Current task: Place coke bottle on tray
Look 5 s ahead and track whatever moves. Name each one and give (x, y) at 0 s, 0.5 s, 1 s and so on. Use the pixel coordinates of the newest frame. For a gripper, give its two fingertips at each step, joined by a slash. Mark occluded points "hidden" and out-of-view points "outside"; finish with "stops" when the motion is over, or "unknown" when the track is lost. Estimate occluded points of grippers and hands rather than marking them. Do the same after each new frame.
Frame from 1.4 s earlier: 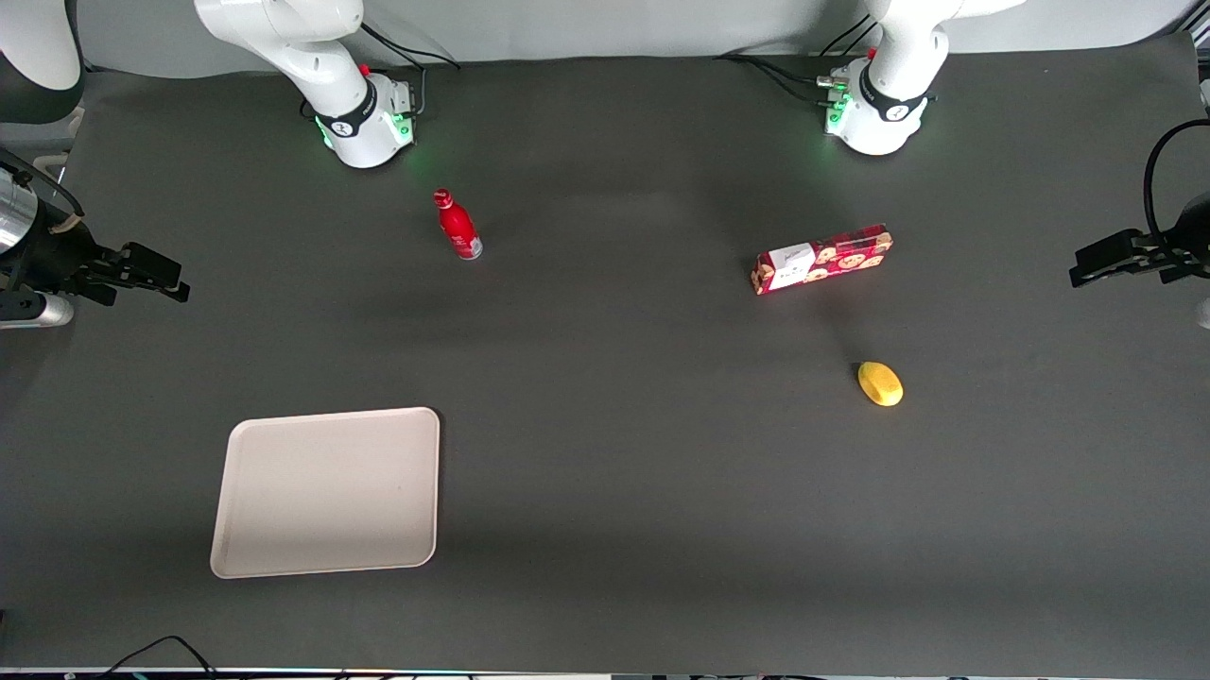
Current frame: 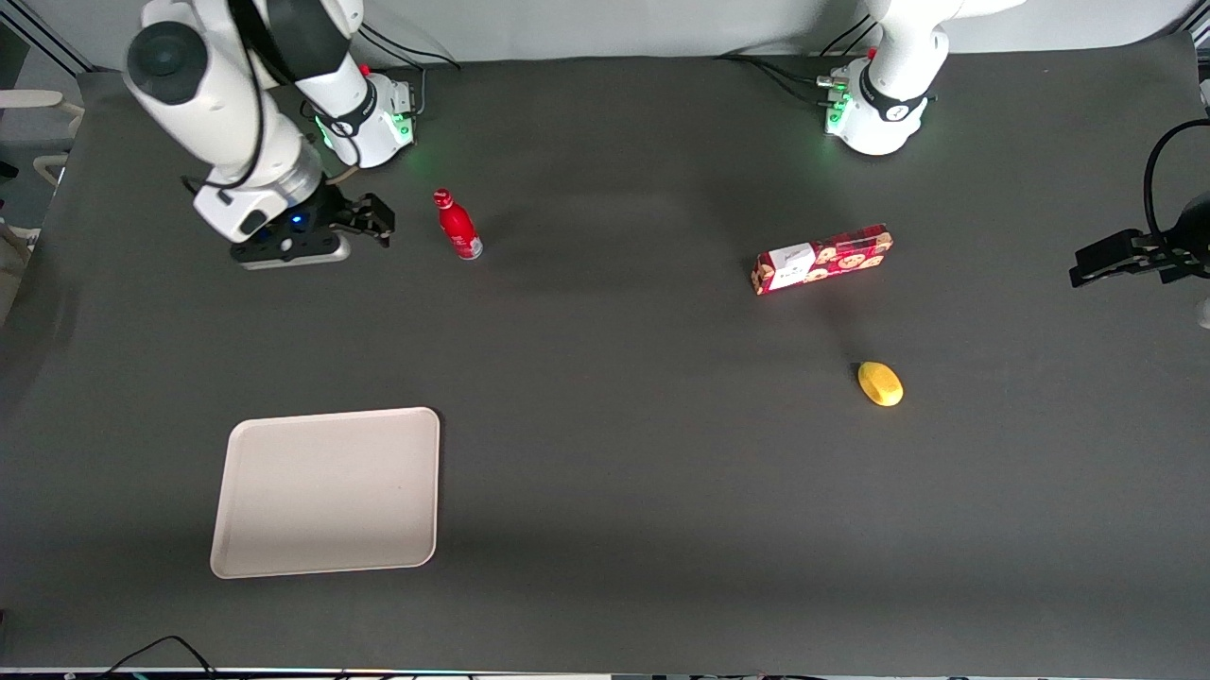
red coke bottle: (458, 225) (458, 225) (458, 225) (458, 225) (458, 225) (458, 225) (458, 225) (458, 225) (464, 230) (415, 243) (297, 264)
gripper: (323, 249)/(384, 243) (370, 241)/(427, 237) (387, 248)/(441, 245) (404, 236)/(456, 235) (406, 215)/(457, 216) (414, 203)/(464, 205) (422, 206)/(462, 207) (437, 208)/(455, 208) (446, 210)/(464, 211) (392, 215)/(413, 216) (254, 236)/(279, 236)

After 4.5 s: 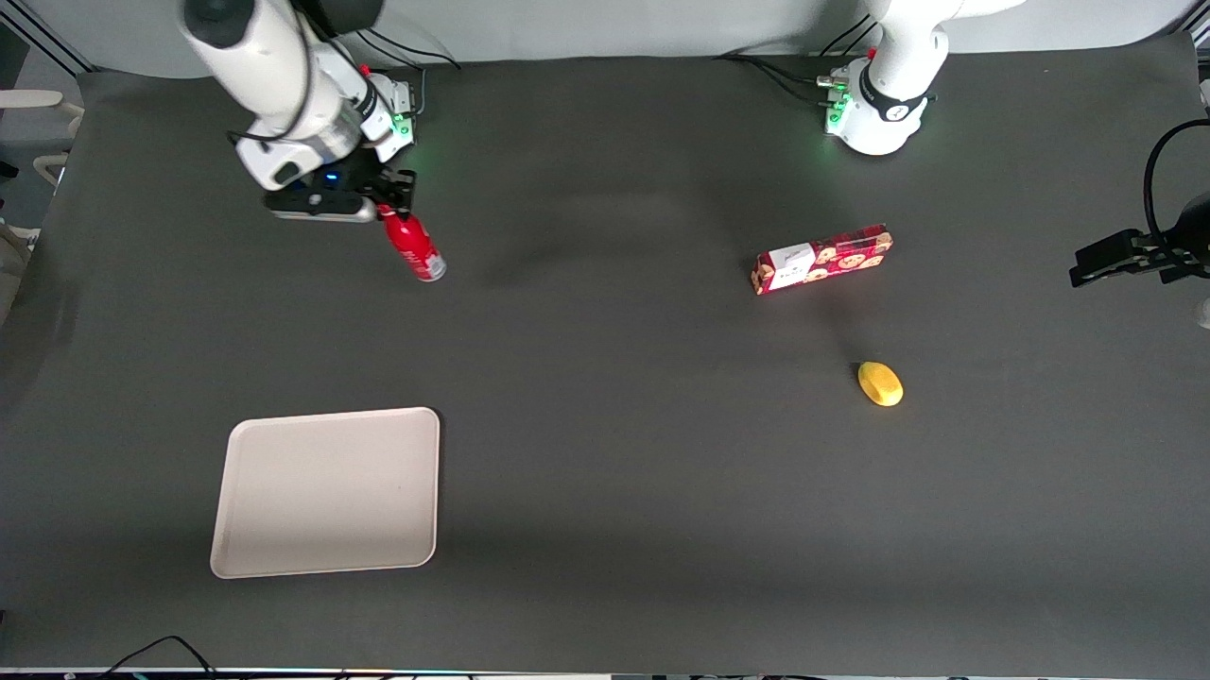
red coke bottle: (410, 244) (286, 269) (129, 344) (103, 421) (161, 467) (205, 499) (215, 507) stops
gripper: (385, 215)/(406, 216) (244, 241)/(269, 241) (77, 319)/(102, 318) (46, 417)/(72, 414) (124, 471)/(146, 467) (162, 495)/(184, 491) (172, 499)/(193, 495) (162, 502)/(201, 494) (128, 513)/(189, 500) (45, 453)/(114, 446) (41, 314)/(115, 308)

